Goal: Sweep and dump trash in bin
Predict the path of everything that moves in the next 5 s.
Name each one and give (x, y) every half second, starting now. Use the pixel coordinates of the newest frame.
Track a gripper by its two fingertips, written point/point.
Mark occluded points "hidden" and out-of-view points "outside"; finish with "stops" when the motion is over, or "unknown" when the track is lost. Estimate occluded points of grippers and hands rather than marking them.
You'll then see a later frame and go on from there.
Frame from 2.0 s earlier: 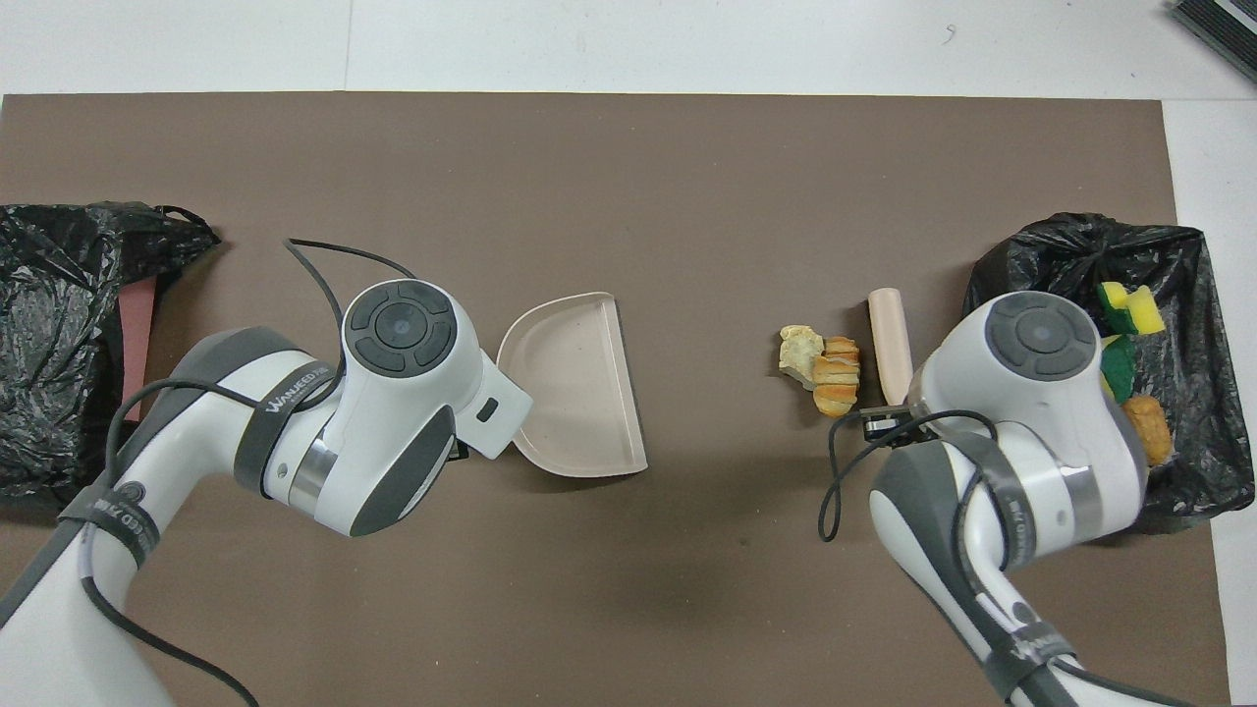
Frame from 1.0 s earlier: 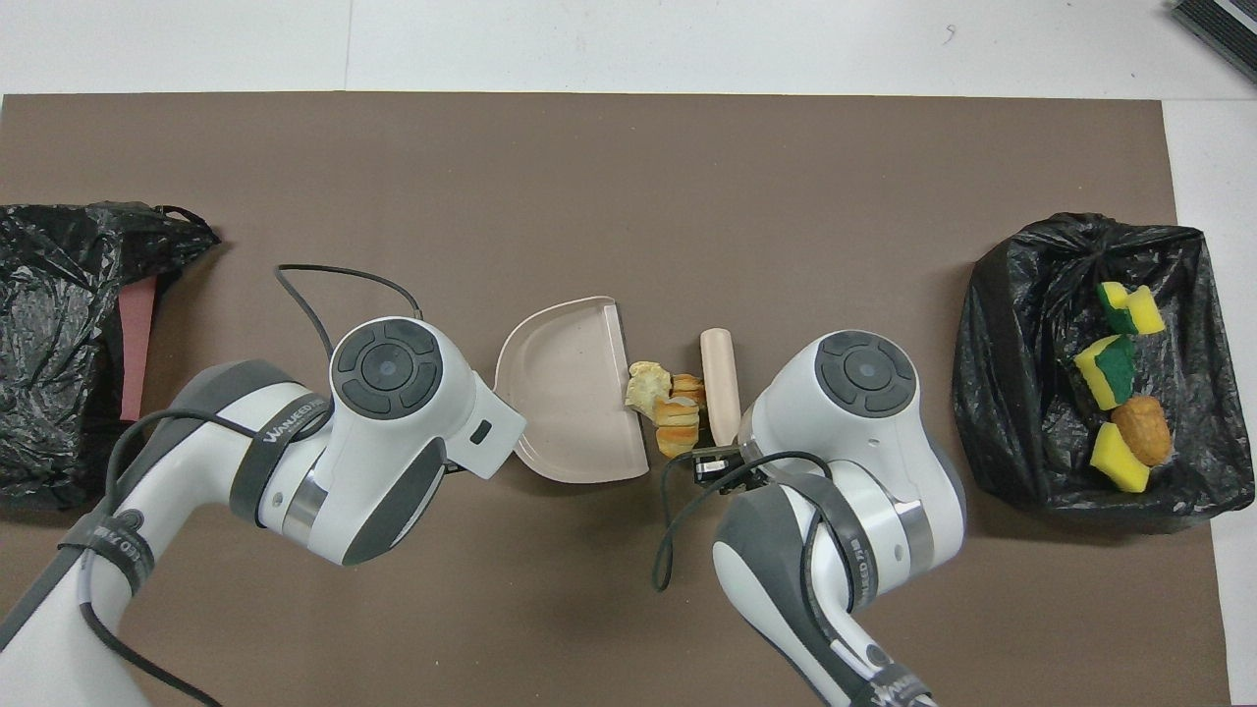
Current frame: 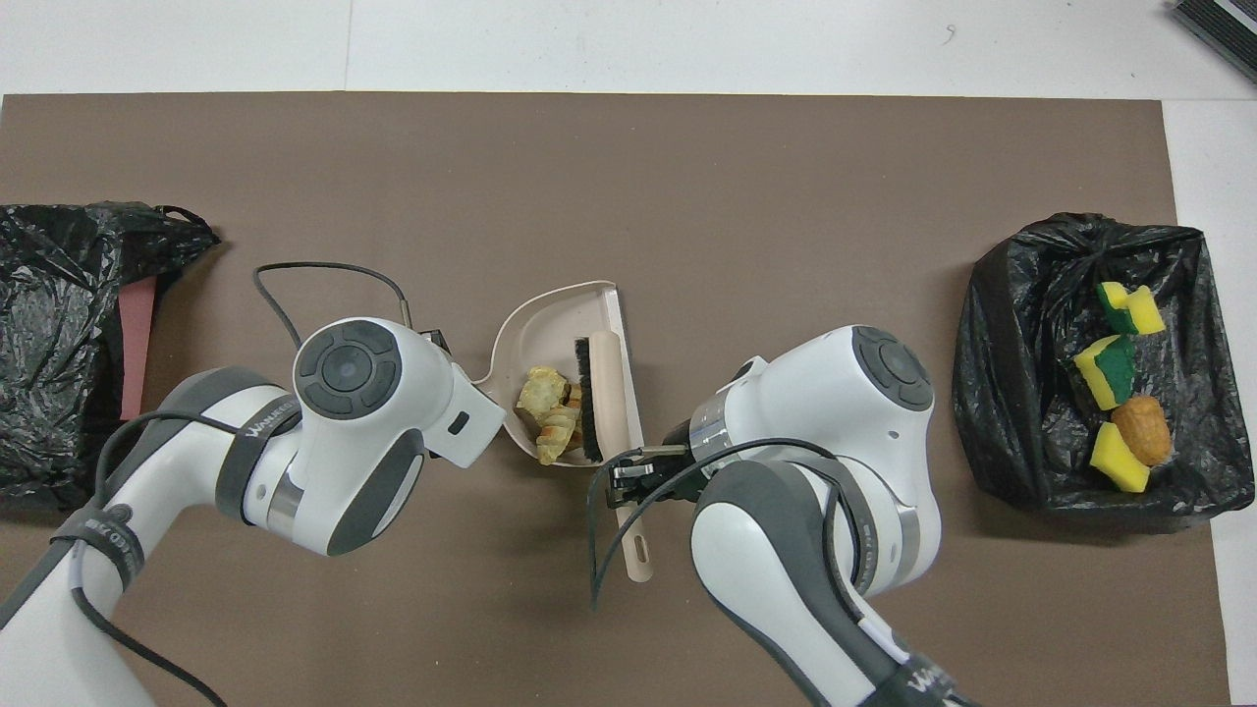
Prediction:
beige dustpan: (540, 379) (509, 351) (453, 313) (394, 297) (208, 309) (123, 314) (54, 329) (6, 325) hidden hidden (6, 350)
beige hand brush: (619, 454) (669, 479) (654, 558) (632, 586) (629, 593) stops
pale bread chunk: (540, 393) (502, 370) (447, 334) (388, 319) (211, 332) (129, 338) (40, 354) hidden hidden (26, 410) (26, 410)
striped croissant: (558, 430) (531, 414) (478, 381) (416, 367) (226, 388) (139, 398) (52, 411) (24, 416) (10, 373) (10, 350) (12, 346)
orange-crusted bread slice: (572, 407) (547, 383) (497, 349) (439, 334) (264, 355) (182, 363) (99, 372) (48, 432) (61, 414) stops
robot's left gripper: (440, 400)/(438, 377) (409, 372)/(407, 348) (347, 339)/(345, 314) (218, 319)/(217, 292) (74, 339)/(75, 311) outside outside outside outside outside outside
robot's right gripper: (651, 485)/(631, 486) (694, 515)/(671, 516) (675, 612)/(651, 611) (641, 632)/(619, 631) (641, 642)/(620, 641) (661, 638)/(604, 636) (679, 565)/(602, 561) (728, 474)/(647, 466) (781, 408)/(695, 402) (895, 352)/(803, 336) (1055, 330)/(954, 319)

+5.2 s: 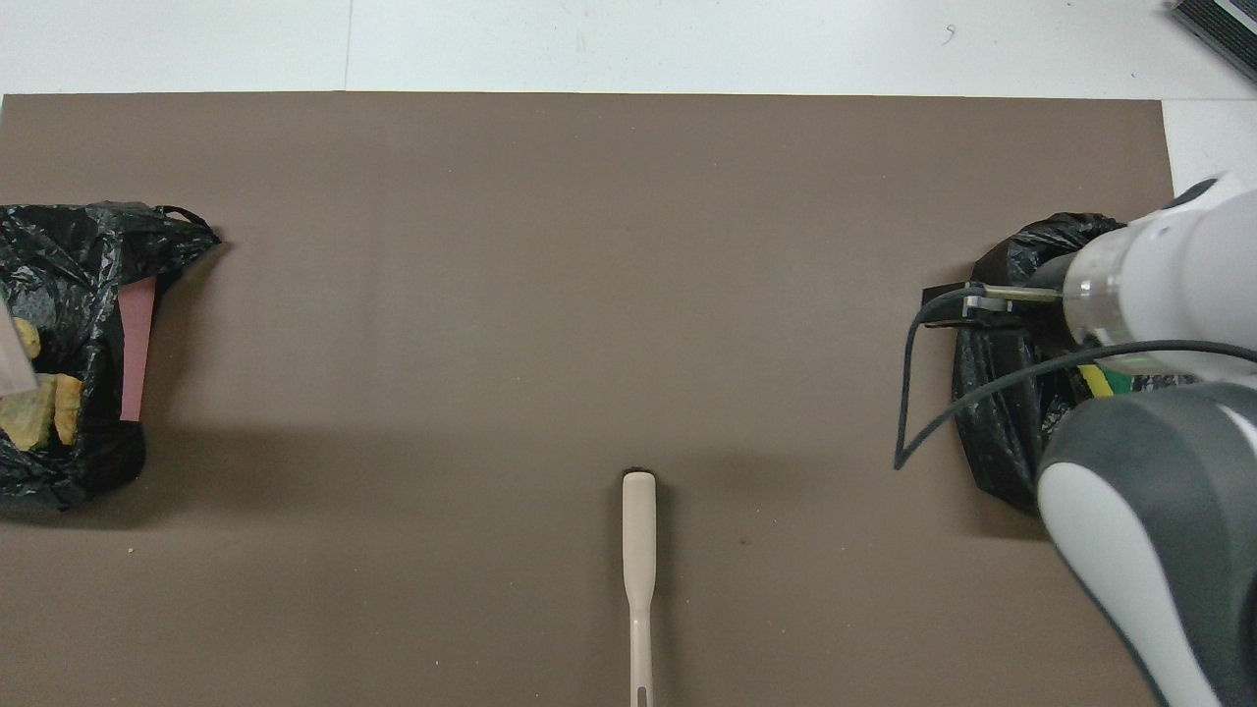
beige dustpan: (6, 350) (121, 306) (268, 272) (436, 264) (530, 290) (602, 315) (608, 321) stops
robot's left gripper: outside (51, 368)/(16, 356) (265, 343)/(234, 340) (423, 340)/(395, 337) (534, 354)/(509, 351) (602, 381)/(577, 380) (566, 358)/(491, 360) (415, 294)/(335, 309) (252, 284)/(165, 289) (184, 306)/(87, 308) (156, 320)/(53, 315)
robot's right gripper: (1110, 338)/(1006, 331) (1212, 355)/(1102, 346) (1234, 354)/(1123, 342) outside/(1153, 342) outside/(1153, 354) stops

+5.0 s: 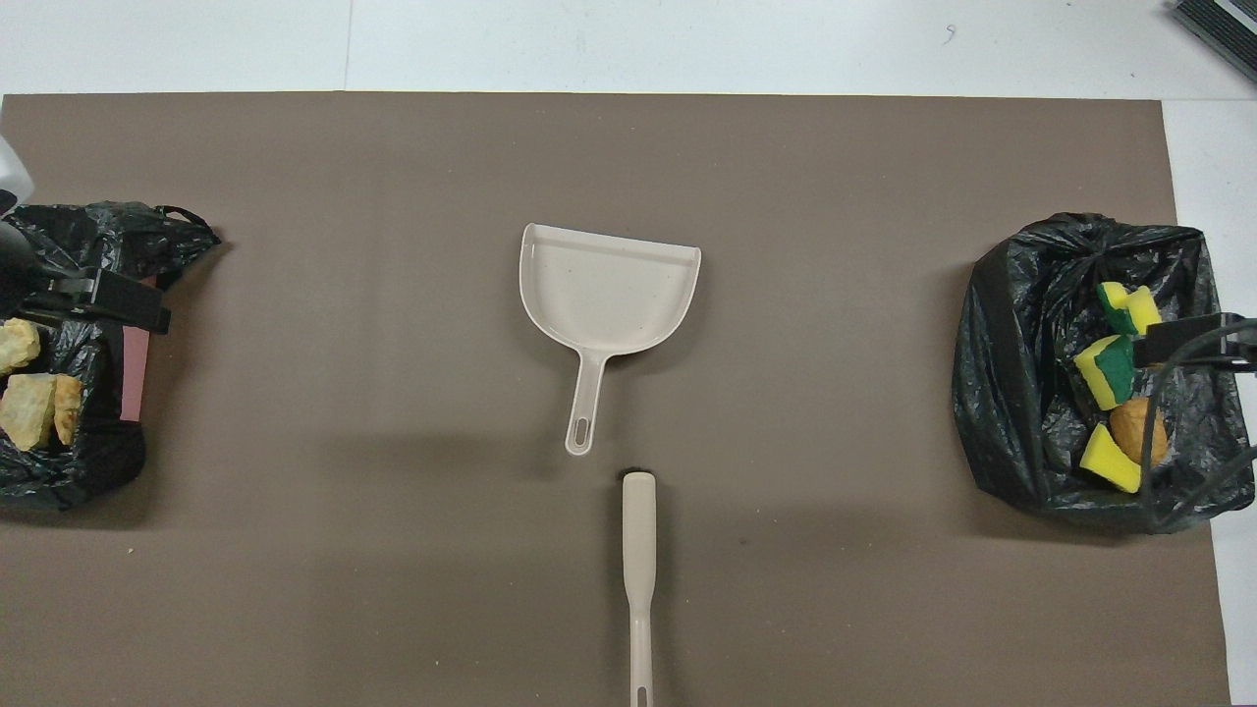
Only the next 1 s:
robot's left gripper: (157, 319)/(54, 314) (139, 329)/(33, 323) (129, 332)/(21, 326)

